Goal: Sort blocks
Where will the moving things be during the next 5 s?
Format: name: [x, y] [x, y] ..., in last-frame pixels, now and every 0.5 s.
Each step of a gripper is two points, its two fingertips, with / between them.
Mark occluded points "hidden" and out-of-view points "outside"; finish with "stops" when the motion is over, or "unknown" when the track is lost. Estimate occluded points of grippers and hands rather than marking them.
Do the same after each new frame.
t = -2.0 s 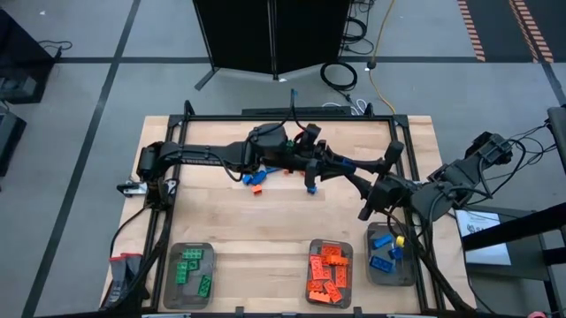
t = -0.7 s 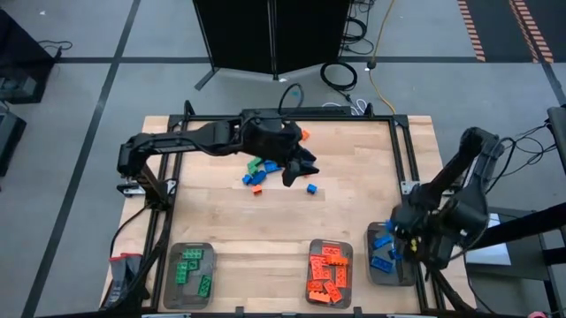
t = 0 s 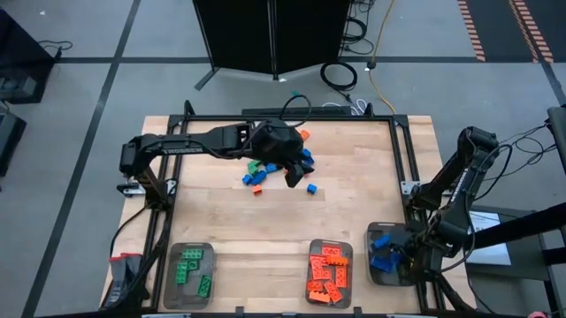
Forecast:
small blue brick: [311, 189] [311, 189] hidden hidden hidden hidden hidden hidden [335, 190] [331, 197] [328, 203]
robot's left gripper: [308, 160]/[314, 171] [315, 175]/[318, 188] [313, 183]/[314, 195] [312, 181]/[313, 194] [311, 188]/[310, 200] [311, 192]/[310, 196] [321, 182]/[322, 187] [330, 186]/[331, 190] [336, 196]/[335, 199] [333, 199]/[331, 202] [329, 208]/[327, 210]
robot's right gripper: [398, 265]/[401, 252] [395, 260]/[398, 244] [394, 259]/[398, 243] [393, 258]/[397, 242] [393, 258]/[397, 242] [391, 255]/[395, 240] [365, 219]/[369, 205] [353, 193]/[357, 177] [346, 202]/[347, 185] [337, 210]/[336, 193] [331, 208]/[329, 186]

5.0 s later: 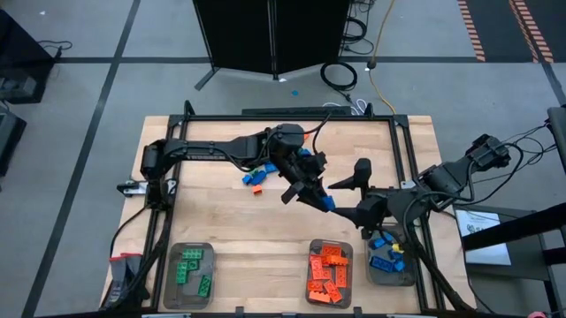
robot's left gripper: [329, 208]/[327, 210] [329, 207]/[327, 210] [329, 207]/[326, 210] [328, 205]/[326, 210] [321, 195]/[319, 203] [309, 180]/[311, 191] [301, 168]/[304, 179] [308, 165]/[310, 176] [306, 166]/[306, 177] [304, 170]/[302, 180] [305, 173]/[305, 178]
robot's right gripper: [331, 208]/[329, 186] [323, 213]/[319, 195] [322, 210]/[320, 199] [324, 205]/[323, 196] [364, 200]/[365, 191] [382, 245]/[382, 237] [389, 254]/[391, 237] [387, 252]/[389, 235] [386, 251]/[388, 234] [385, 250]/[388, 233] [379, 244]/[383, 228]

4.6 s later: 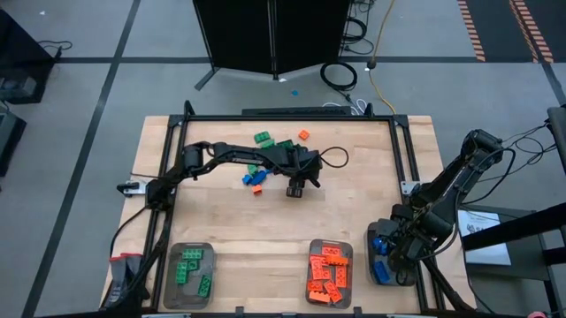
orange brick: hidden hidden hidden [329, 237] [334, 256] [334, 268] [333, 273] stops
robot's left gripper: [304, 170]/[302, 180] [304, 174]/[304, 178] [327, 184]/[327, 189] [330, 233]/[329, 238] [334, 259]/[332, 264] [336, 258]/[333, 269] [302, 159]/[306, 167] [285, 157]/[293, 159] [283, 163]/[293, 165] stops
robot's right gripper: [384, 249]/[387, 232] [375, 241]/[379, 224] [372, 236]/[376, 220] [372, 236]/[376, 219] [371, 237]/[375, 221] [371, 237]/[375, 221] [370, 236]/[374, 220] stops

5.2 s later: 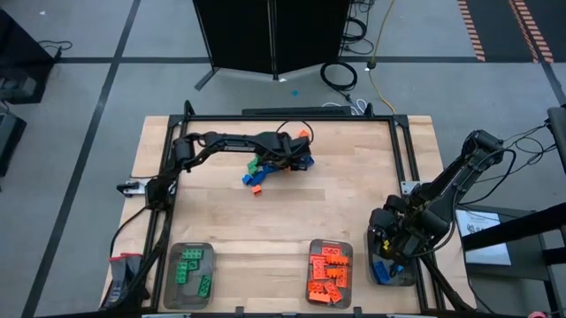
small orange brick: [288, 167] [287, 167] hidden hidden [331, 215] [328, 236] [327, 242] [326, 256] [323, 262] stops
robot's left gripper: [281, 164]/[292, 165] [282, 166]/[290, 168] [286, 173]/[290, 175] [305, 179]/[308, 182] [333, 226]/[334, 231] [330, 234]/[331, 239] [328, 244]/[330, 249] [329, 255]/[331, 264] [315, 218]/[322, 232] [255, 180]/[262, 192] [249, 186]/[255, 197]

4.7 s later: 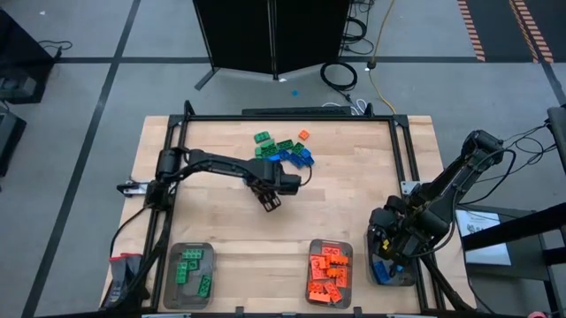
small orange brick: hidden hidden hidden hidden hidden hidden hidden hidden [330, 224] [332, 239] [334, 262]
robot's left gripper: [255, 182]/[262, 193] [250, 191]/[256, 203] [259, 194]/[262, 199] [264, 195]/[264, 195] [269, 186]/[273, 189] [264, 185]/[273, 193] [261, 187]/[270, 195] [267, 188]/[270, 191] [320, 209]/[321, 214] [334, 243]/[335, 248] [336, 262]/[336, 266]

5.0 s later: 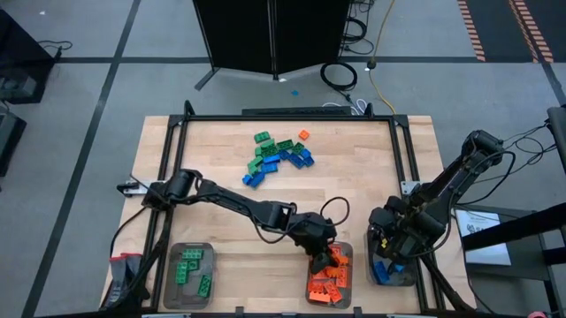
small orange brick: [334, 262] [330, 275] [326, 288] stops
small orange brick: [303, 135] hidden hidden [303, 135] [303, 135] hidden hidden hidden hidden [339, 144] [341, 144]
robot's left gripper: [336, 262]/[336, 266] [334, 258]/[335, 270] [308, 109]/[319, 118] [300, 110]/[309, 115] [293, 119]/[302, 124] [298, 127]/[307, 133] [298, 128]/[307, 134] [299, 132]/[308, 139] [297, 133]/[301, 136] [307, 111]/[307, 111] [296, 88]/[296, 88]
robot's right gripper: [367, 233]/[373, 218] [367, 233]/[373, 218] [367, 232]/[373, 217] [368, 229]/[375, 215] [367, 226]/[375, 212] [365, 224]/[373, 210] [365, 224]/[373, 210] [365, 223]/[373, 210] [365, 224]/[374, 210] [365, 222]/[374, 209] [362, 150]/[368, 147]

